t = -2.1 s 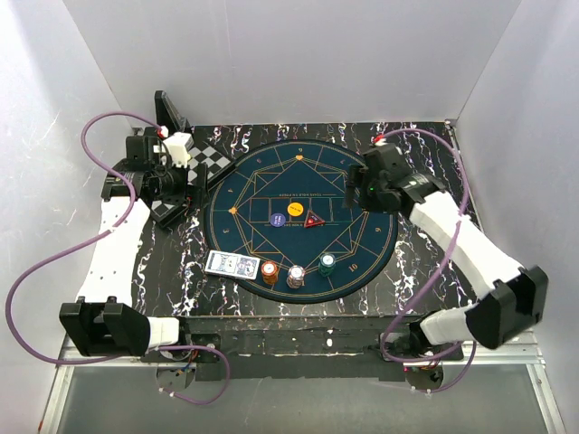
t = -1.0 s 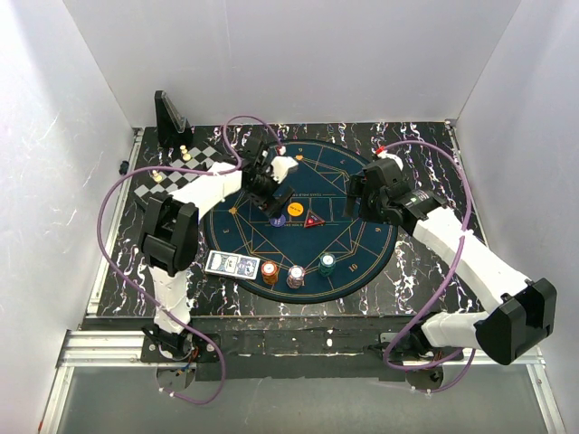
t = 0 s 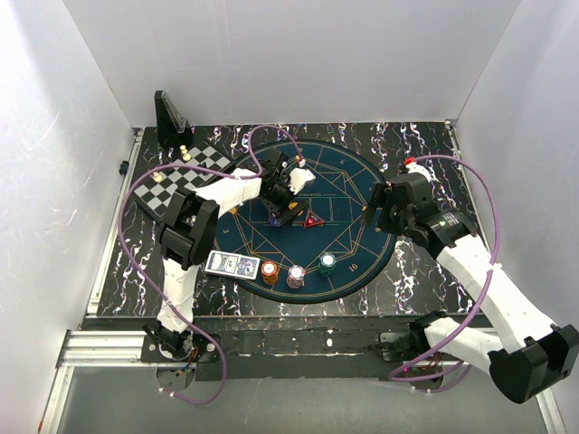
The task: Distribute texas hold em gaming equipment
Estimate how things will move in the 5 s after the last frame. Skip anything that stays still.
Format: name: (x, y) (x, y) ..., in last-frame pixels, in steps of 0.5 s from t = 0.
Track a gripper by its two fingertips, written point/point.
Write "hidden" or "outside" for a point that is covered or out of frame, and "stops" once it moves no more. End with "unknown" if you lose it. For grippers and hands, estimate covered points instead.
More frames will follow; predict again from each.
blue round blind button: (276, 219) (270, 220) (249, 224) (225, 226) (225, 226) (225, 226) (217, 229) (201, 235) (196, 237) stops
left gripper: (280, 225)/(299, 212) (275, 225)/(291, 214) (249, 229)/(261, 221) (214, 231)/(226, 222) (211, 226)/(224, 218) (228, 229)/(240, 223) (220, 232)/(232, 225) (202, 232)/(212, 229) (196, 230)/(209, 234) (196, 226)/(210, 230) (196, 224)/(210, 229)
right gripper: (365, 223)/(384, 231) (366, 224)/(384, 231) (366, 227)/(384, 234) (355, 222)/(373, 229) (325, 201)/(344, 204) (331, 211)/(350, 213) (333, 213)/(352, 215) (321, 213)/(341, 214) (294, 211)/(313, 209) (290, 210)/(307, 209) (289, 205)/(306, 205)

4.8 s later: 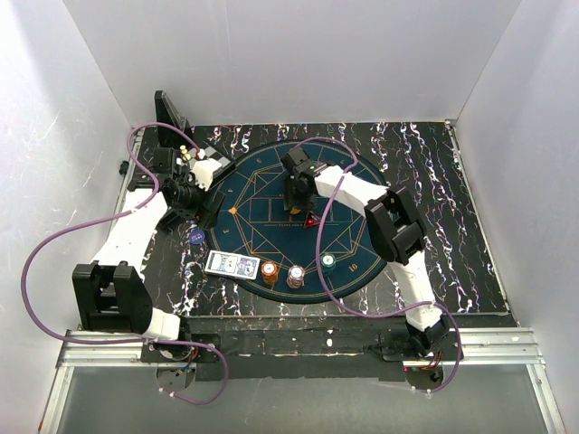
yellow round blind button: (295, 209) (293, 207) (292, 207) (292, 207) hidden (299, 173) (299, 173) hidden (299, 173) stops
red triangular marker: (313, 220) (313, 220) (313, 220) (313, 220) (313, 220) (313, 220) (313, 220) (317, 223) (346, 245) (368, 263) (368, 264)
left gripper: (196, 224)/(211, 228) (196, 224)/(210, 229) (195, 223)/(210, 227) (195, 223)/(210, 227) (195, 223)/(210, 227) (195, 223)/(210, 227) (191, 225)/(206, 230) (190, 226)/(204, 231) (187, 230)/(201, 237) (188, 240)/(201, 246) (186, 239)/(200, 244)
right gripper: (288, 210)/(304, 210) (290, 201)/(308, 200) (275, 211)/(300, 209) (284, 212)/(301, 210) (291, 186)/(306, 185) (298, 186)/(318, 186) (297, 205)/(319, 206) (308, 223)/(325, 221) (338, 244)/(354, 244) (357, 263)/(371, 265) (297, 255)/(314, 255)

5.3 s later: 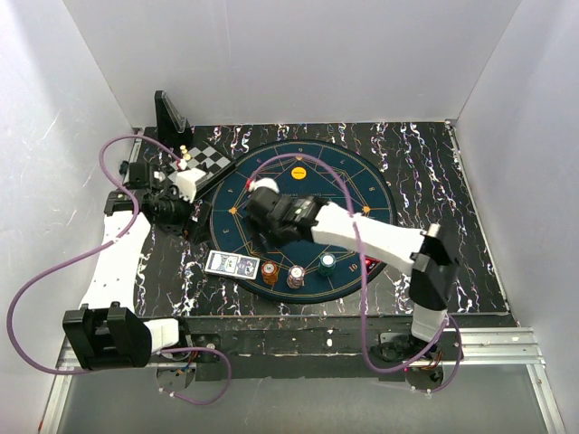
orange poker chip stack: (269, 269) (269, 269) (269, 269) (269, 269) (269, 269) hidden (231, 231) (224, 231) stops
left gripper: (185, 238)/(199, 242) (177, 233)/(193, 236) (170, 229)/(188, 230) (170, 229)/(188, 230) (170, 229)/(188, 230) (165, 229)/(183, 229) (164, 228)/(181, 228) stops
right gripper: (256, 250)/(275, 248) (254, 260)/(276, 258) (254, 270)/(276, 268) (261, 275)/(276, 270) (259, 269)/(273, 265) (233, 235)/(246, 230) (225, 233)/(238, 230) (217, 234)/(234, 230) (234, 244)/(253, 241) (253, 255)/(273, 253) (260, 271)/(281, 265)

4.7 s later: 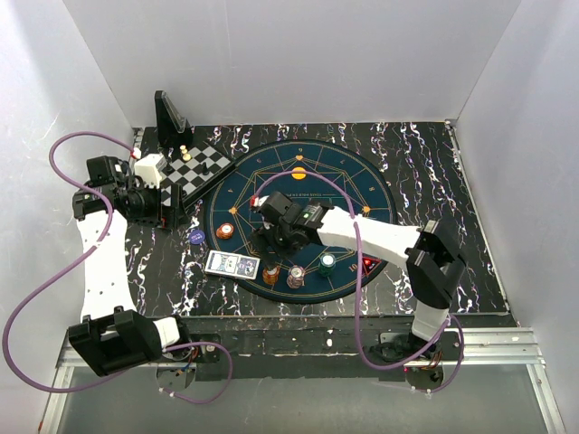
orange poker chip stack: (271, 271) (271, 271) (271, 271) (271, 271) (271, 271) hidden hidden hidden (319, 174) hidden (319, 174)
right gripper: (261, 259)/(282, 259) (258, 281)/(280, 271) (262, 279)/(279, 271) (264, 277)/(279, 271) (264, 276)/(279, 271) (265, 269)/(279, 264) (282, 220)/(295, 216) (311, 173)/(326, 172) (306, 181)/(323, 178) (286, 194)/(309, 189) (267, 249)/(289, 241)

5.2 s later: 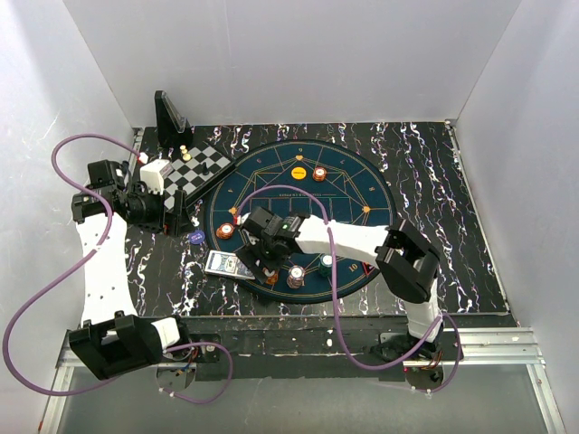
orange poker chip stack: (270, 273) (270, 273) (270, 273) hidden hidden hidden (367, 236) hidden (371, 241) hidden hidden
right gripper: (258, 278)/(279, 269) (261, 281)/(280, 270) (264, 280)/(278, 271) (266, 273)/(279, 265) (273, 258)/(286, 251) (327, 220)/(342, 218) (361, 238)/(376, 238) (361, 239)/(379, 238) (346, 232)/(370, 231) (286, 249)/(308, 245) (278, 263)/(302, 260)

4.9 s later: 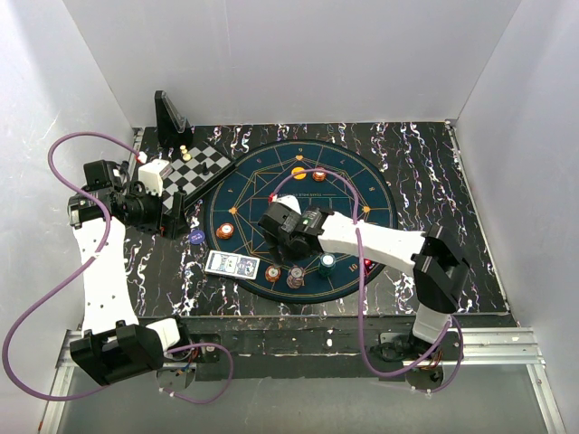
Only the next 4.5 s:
white poker chip stack: (296, 274) (296, 274) (296, 274) (296, 274) hidden (249, 226) stops
right gripper: (278, 261)/(301, 259) (281, 273)/(305, 268) (288, 277)/(304, 273) (284, 272)/(299, 268) (261, 247)/(276, 242) (242, 228)/(256, 224) (238, 228)/(253, 225) (239, 226)/(256, 223) (251, 217)/(271, 215) (268, 250)/(291, 246)

